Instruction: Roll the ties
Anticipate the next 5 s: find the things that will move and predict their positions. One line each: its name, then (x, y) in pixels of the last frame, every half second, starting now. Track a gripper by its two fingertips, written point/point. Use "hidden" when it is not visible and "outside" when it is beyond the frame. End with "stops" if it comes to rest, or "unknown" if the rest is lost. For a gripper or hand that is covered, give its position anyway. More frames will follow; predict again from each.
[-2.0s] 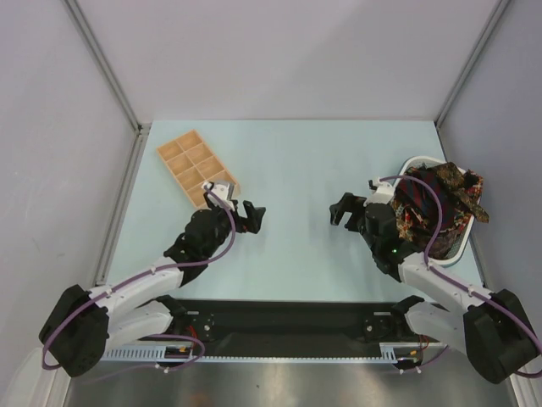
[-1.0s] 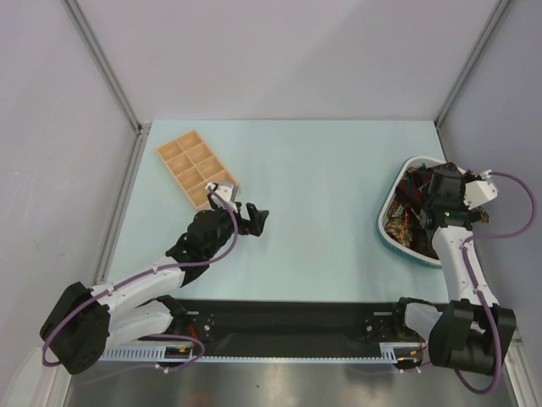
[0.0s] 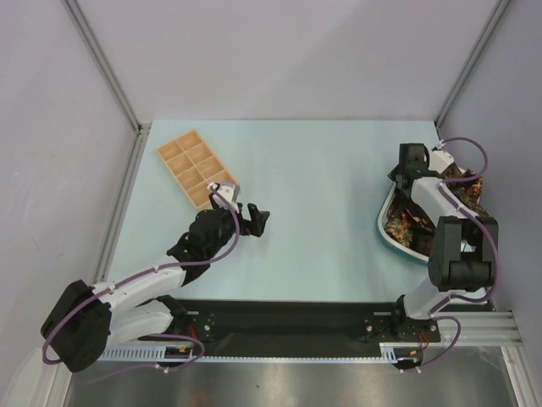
red and navy striped tie: (428, 203) (427, 202) (407, 187) (337, 191) (266, 220) (265, 228) (266, 235) (268, 242) (266, 241) (259, 235) (257, 233)
robot's left gripper: (243, 204)/(268, 212) (243, 204)/(269, 211) (243, 204)/(269, 212) (237, 199)/(264, 206) (193, 208)/(220, 197) (202, 209)/(230, 203) (236, 206)/(262, 213) (243, 204)/(262, 210) (247, 203)/(247, 203) (222, 195)/(222, 195) (217, 190)/(217, 190)
robot's right gripper: (402, 179)/(421, 197) (413, 186)/(413, 186) (391, 149)/(391, 149) (303, 155)/(303, 155) (273, 158)/(273, 158) (259, 181)/(259, 181) (262, 180)/(262, 180) (258, 184)/(258, 184) (252, 187)/(259, 187) (264, 213)/(286, 212) (256, 253)/(278, 241)

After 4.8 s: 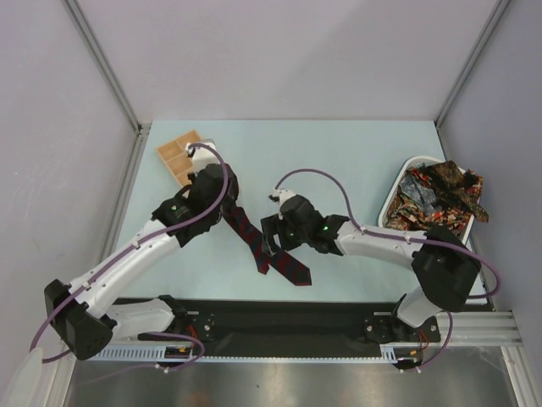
red and navy striped tie: (257, 232) (257, 234) (257, 234) (276, 223) (294, 213) (313, 202) (302, 214) (296, 218) stops
robot's left gripper: (217, 183)/(217, 183) (212, 192)/(212, 192) (213, 195)/(213, 195) (224, 208)/(224, 208) (246, 244)/(246, 244) (264, 273)/(264, 273) (261, 284)/(265, 283) (243, 266)/(254, 262) (222, 241)/(246, 236) (224, 235)/(252, 237) (218, 235)/(245, 234)
robot's right gripper: (263, 247)/(284, 238) (257, 259)/(276, 246) (275, 249)/(275, 249) (324, 229)/(324, 229) (351, 200)/(351, 200) (363, 175)/(363, 175) (349, 177)/(367, 170) (346, 177)/(369, 175) (349, 160)/(372, 172) (345, 162)/(366, 177) (342, 163)/(360, 180)

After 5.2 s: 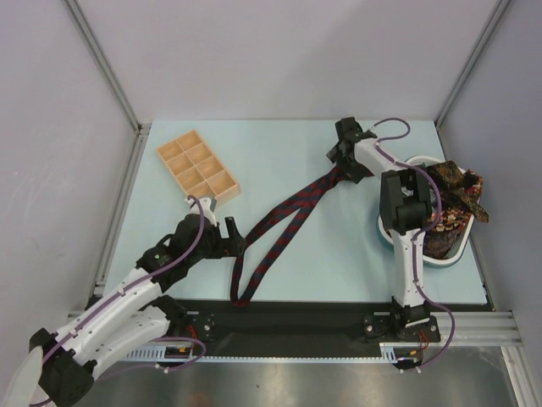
red and navy striped tie: (292, 219) (292, 218) (299, 209) (303, 205) (303, 205) (300, 204) (297, 202) (299, 200) (302, 198) stops
robot's left gripper: (217, 242)/(244, 241) (218, 245)/(245, 244) (230, 251)/(257, 255) (245, 253)/(272, 260) (256, 272)/(265, 275) (256, 259)/(256, 259) (240, 250)/(240, 250) (243, 241)/(243, 241) (245, 231)/(245, 231) (233, 224)/(236, 224) (215, 216)/(232, 218)
robot's right gripper: (336, 163)/(354, 180) (340, 158)/(355, 170) (362, 157)/(371, 163) (354, 153)/(375, 165) (340, 155)/(361, 167) (341, 160)/(361, 169) (352, 162)/(360, 165) (363, 160)/(369, 162) (366, 160)/(373, 162) (363, 160)/(377, 164) (348, 166)/(371, 174)

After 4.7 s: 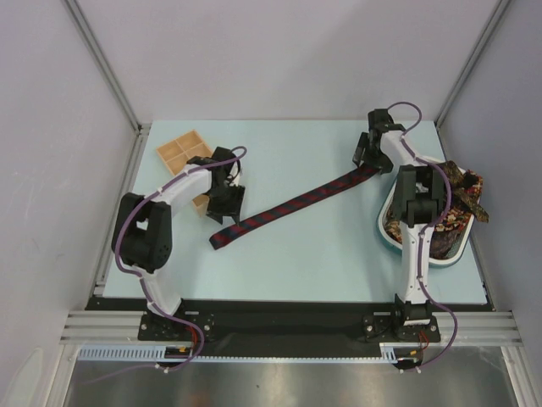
red and navy striped tie: (305, 199) (305, 199) (306, 198) (310, 193) (317, 189) (322, 187) (324, 187) (324, 187) (324, 187) (324, 185) (324, 182)
robot's left gripper: (222, 222)/(238, 223) (211, 216)/(229, 217) (207, 215)/(231, 213) (204, 221)/(228, 218) (220, 230)/(243, 228) (222, 227)/(248, 221) (231, 228)/(252, 221) (233, 226)/(250, 223) (225, 230)/(245, 227) (221, 225)/(242, 225) (221, 224)/(242, 224)
robot's right gripper: (360, 165)/(381, 172) (334, 168)/(358, 177) (326, 182)/(343, 192) (334, 176)/(343, 180) (343, 172)/(353, 173) (343, 172)/(364, 175) (325, 159)/(350, 164) (297, 204)/(315, 205) (281, 215)/(289, 214) (278, 211)/(285, 210) (277, 206)/(282, 205)

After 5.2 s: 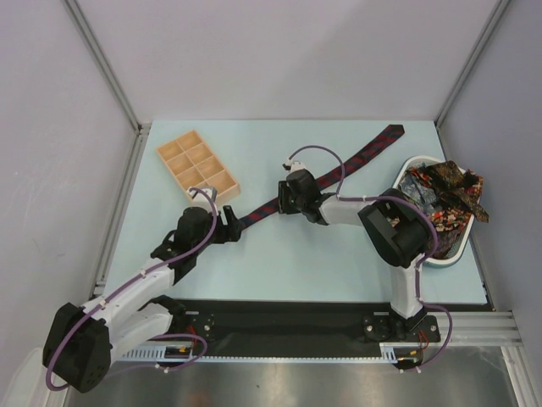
robot's left gripper: (222, 224)/(242, 223) (223, 224)/(243, 224) (222, 224)/(243, 224) (222, 224)/(243, 224) (222, 224)/(243, 224) (222, 224)/(243, 224) (221, 225)/(242, 225) (218, 227)/(240, 226) (220, 231)/(242, 229) (225, 229)/(239, 225) (231, 231)/(231, 231)
robot's right gripper: (277, 205)/(284, 204) (279, 201)/(297, 199) (284, 193)/(305, 199) (286, 193)/(305, 205) (282, 189)/(299, 201) (278, 186)/(294, 198) (287, 194)/(304, 206) (277, 184)/(291, 197) (277, 190)/(291, 202) (281, 193)/(296, 204) (299, 191)/(317, 201)

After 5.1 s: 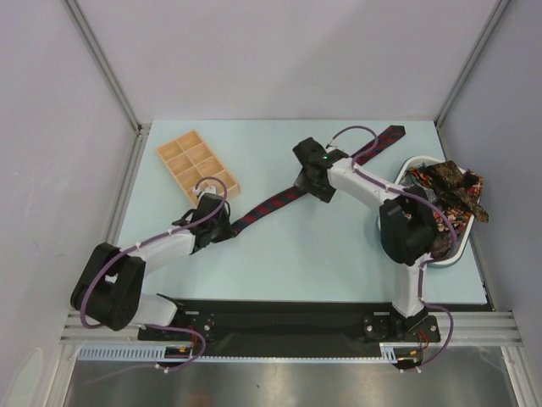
red and navy striped tie: (322, 180) (321, 189) (323, 200) (322, 198) (323, 196) (330, 198) (334, 200) stops
robot's left gripper: (232, 232)/(232, 232) (264, 262)/(264, 262) (262, 271)/(262, 271) (257, 268)/(257, 268) (256, 268)/(256, 268) (276, 270)/(276, 270) (262, 274)/(271, 271) (245, 274)/(265, 270) (236, 237)/(262, 238) (217, 229)/(243, 227) (207, 222)/(233, 219)
robot's right gripper: (303, 189)/(321, 198) (335, 187)/(353, 197) (339, 175)/(358, 187) (340, 171)/(355, 179) (347, 169)/(352, 171) (365, 166)/(372, 170) (352, 162)/(368, 171) (341, 172)/(363, 183) (314, 203)/(336, 204) (278, 257)/(294, 240) (265, 278)/(279, 260)

